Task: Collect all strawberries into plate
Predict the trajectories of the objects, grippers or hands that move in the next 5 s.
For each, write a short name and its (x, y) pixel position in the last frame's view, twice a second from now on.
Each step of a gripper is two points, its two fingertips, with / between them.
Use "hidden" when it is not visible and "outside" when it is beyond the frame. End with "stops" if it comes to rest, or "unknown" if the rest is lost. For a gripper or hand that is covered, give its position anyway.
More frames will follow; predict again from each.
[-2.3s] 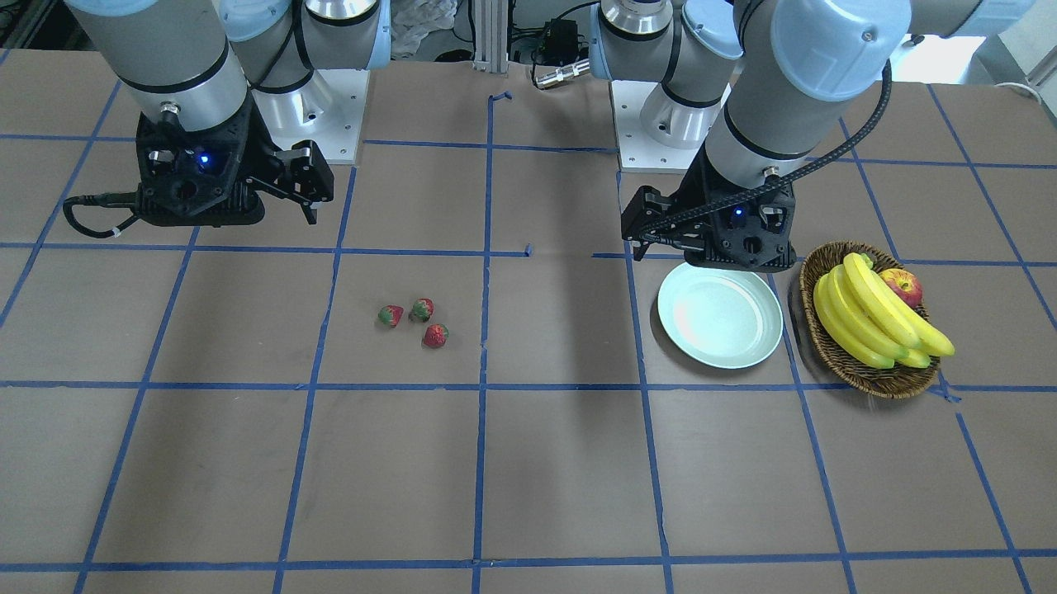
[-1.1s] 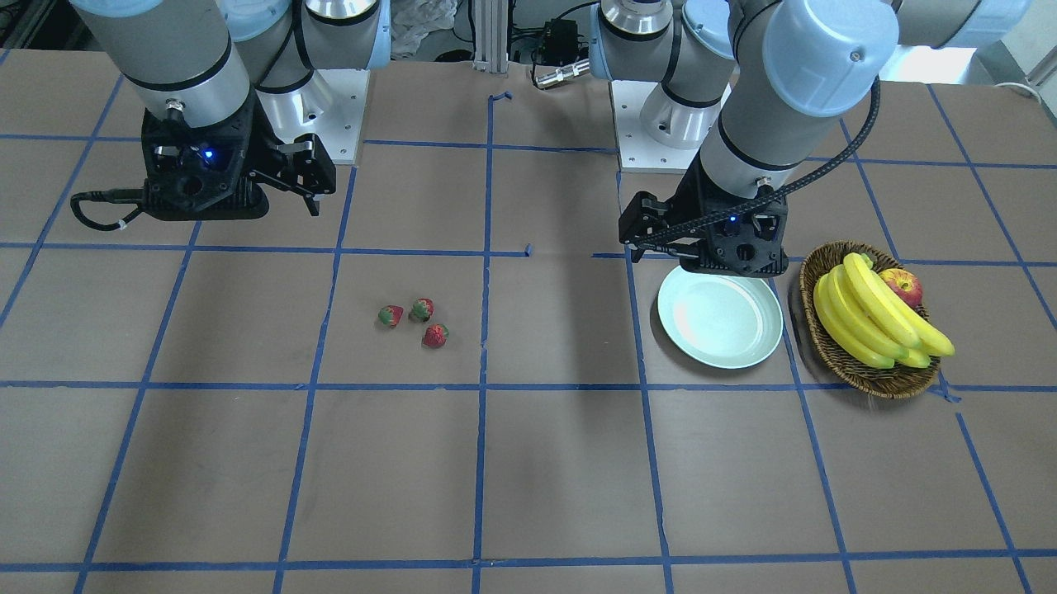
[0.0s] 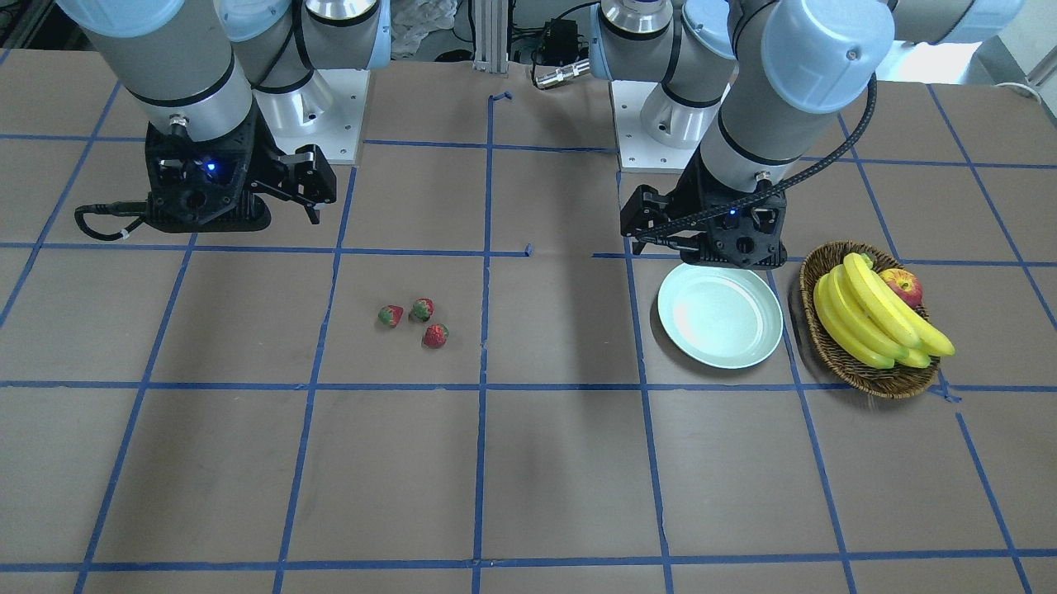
robot's left gripper: (710, 255)/(638, 250) (734, 266)/(661, 263) (734, 283)/(662, 279) (729, 288)/(659, 284) stops
robot's right gripper: (313, 218)/(227, 220) (318, 243)/(233, 245) (336, 270)/(259, 276) (369, 295)/(303, 303) (388, 305)/(328, 296) (388, 320)/(335, 298) (399, 341)/(356, 307) (403, 350)/(366, 311) (406, 342)/(372, 307) (403, 333)/(380, 310) (393, 329)/(379, 318)

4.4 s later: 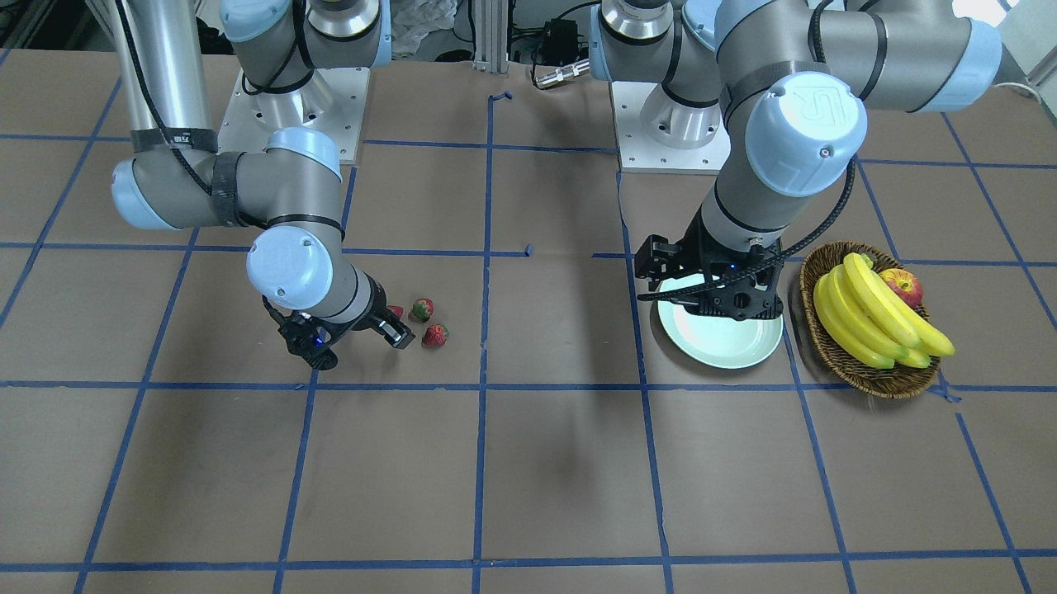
red strawberry: (390, 315) (390, 315) hidden hidden hidden hidden hidden (514, 305) stops
robot's right gripper: (405, 335)/(378, 308) (396, 329)/(382, 318) (382, 336)/(366, 325) (434, 333)/(414, 325) (510, 316)/(490, 312) (537, 321)/(518, 318) (538, 320)/(516, 318) (552, 317)/(495, 312) (498, 311)/(435, 311) (445, 306)/(384, 317) (444, 319)/(388, 334)

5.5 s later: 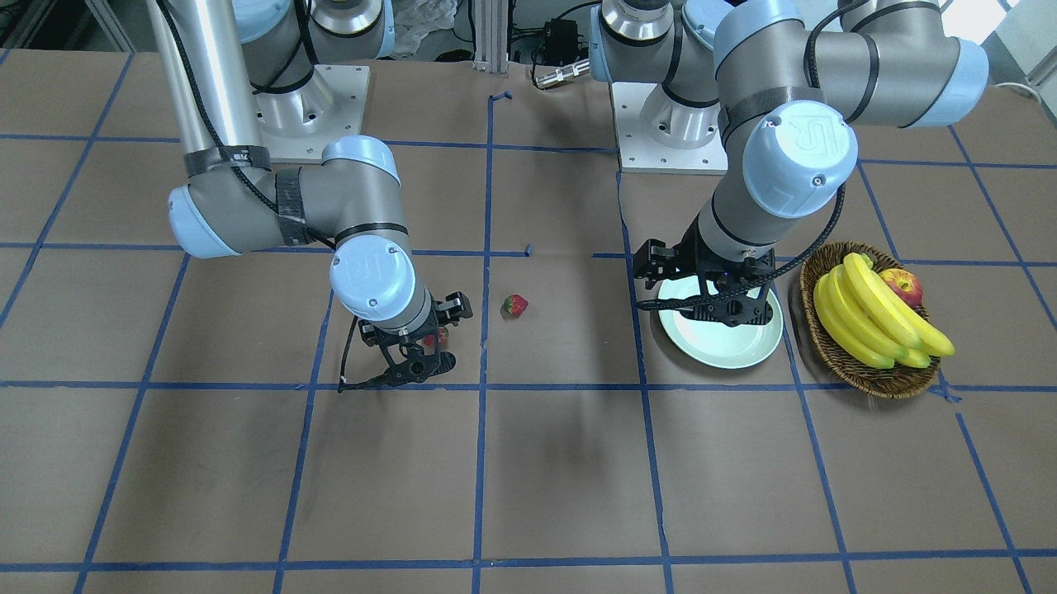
red strawberry: (434, 335) (433, 338) (432, 341) (431, 343) hidden hidden hidden hidden (545, 345) stops
robot's right gripper: (455, 324)/(399, 339) (462, 328)/(409, 340) (449, 332)/(425, 338) (453, 341)/(429, 346) (493, 334)/(469, 341) (538, 329)/(517, 339) (552, 333)/(531, 344) (569, 321)/(517, 347) (526, 321)/(468, 344) (470, 319)/(410, 336) (454, 298)/(398, 312)

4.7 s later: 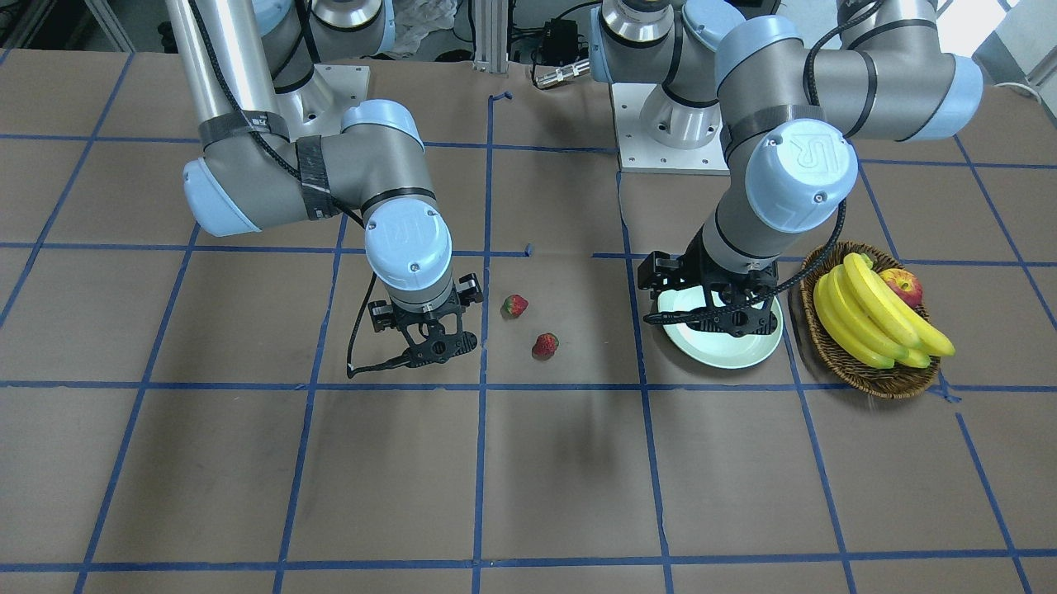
robot's left gripper: (721, 296)/(655, 293) (710, 293)/(645, 290) (708, 292)/(644, 289) (709, 293)/(645, 289) (712, 294)/(647, 290) (721, 298)/(655, 295) (742, 297)/(675, 296) (759, 294)/(693, 294) stops
robot's right gripper: (461, 311)/(403, 327) (452, 296)/(397, 309) (447, 295)/(397, 307) (437, 298)/(407, 305) (430, 310)/(414, 314) (440, 333)/(420, 337) (514, 319)/(495, 324) (580, 306)/(563, 313) (598, 303)/(582, 309) (596, 305)/(576, 313) (597, 304)/(558, 320)

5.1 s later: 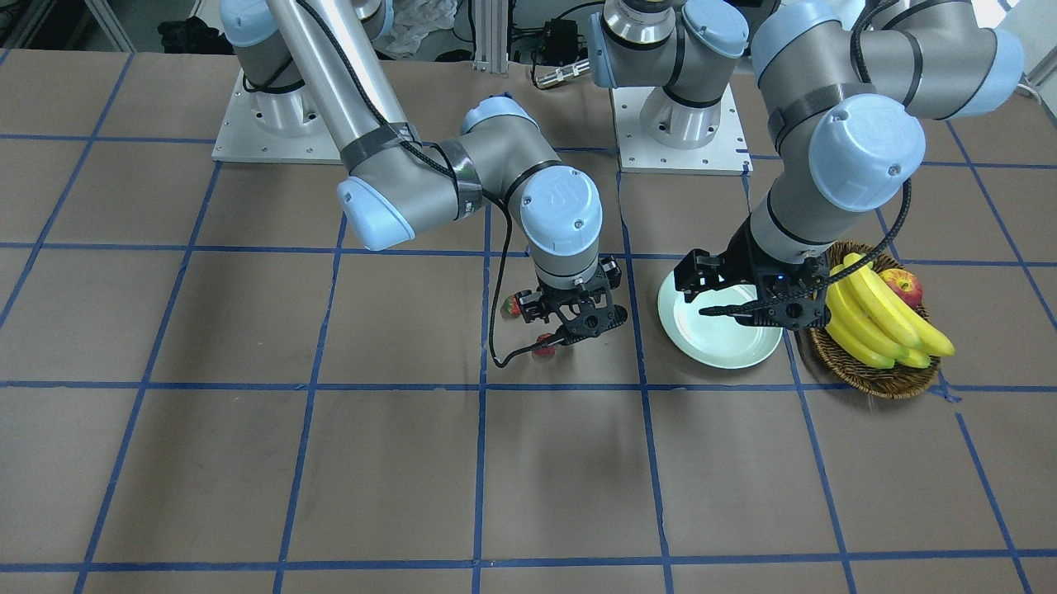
robot's left gripper: (756, 297)/(689, 296) (751, 298)/(683, 295) (713, 306)/(647, 301) (663, 324)/(602, 318) (626, 329)/(573, 319) (613, 330)/(568, 320) (607, 320)/(588, 315) (612, 322)/(595, 318) (690, 315)/(671, 311) (764, 314)/(746, 309) (773, 315)/(732, 306)
robot's right gripper: (593, 302)/(550, 318) (522, 270)/(454, 284) (428, 250)/(350, 253) (377, 238)/(296, 236) (363, 236)/(282, 232) stops

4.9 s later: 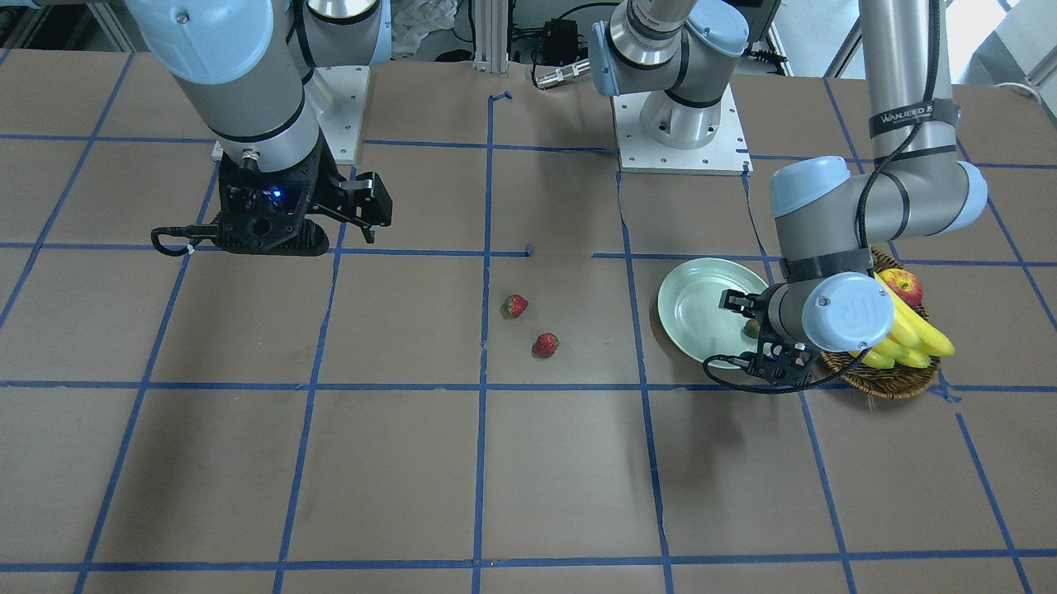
red strawberry: (545, 345) (545, 345) (545, 345) hidden hidden hidden hidden hidden hidden hidden (760, 314)
robot's left gripper: (773, 314)/(737, 305) (734, 334)/(674, 324) (643, 348)/(587, 338) (589, 346)/(536, 332) (556, 337)/(529, 330) (555, 342)/(527, 335) (574, 351)/(554, 345) (683, 353)/(662, 346) (749, 328)/(729, 319) (740, 330)/(685, 310) (643, 323)/(588, 309)

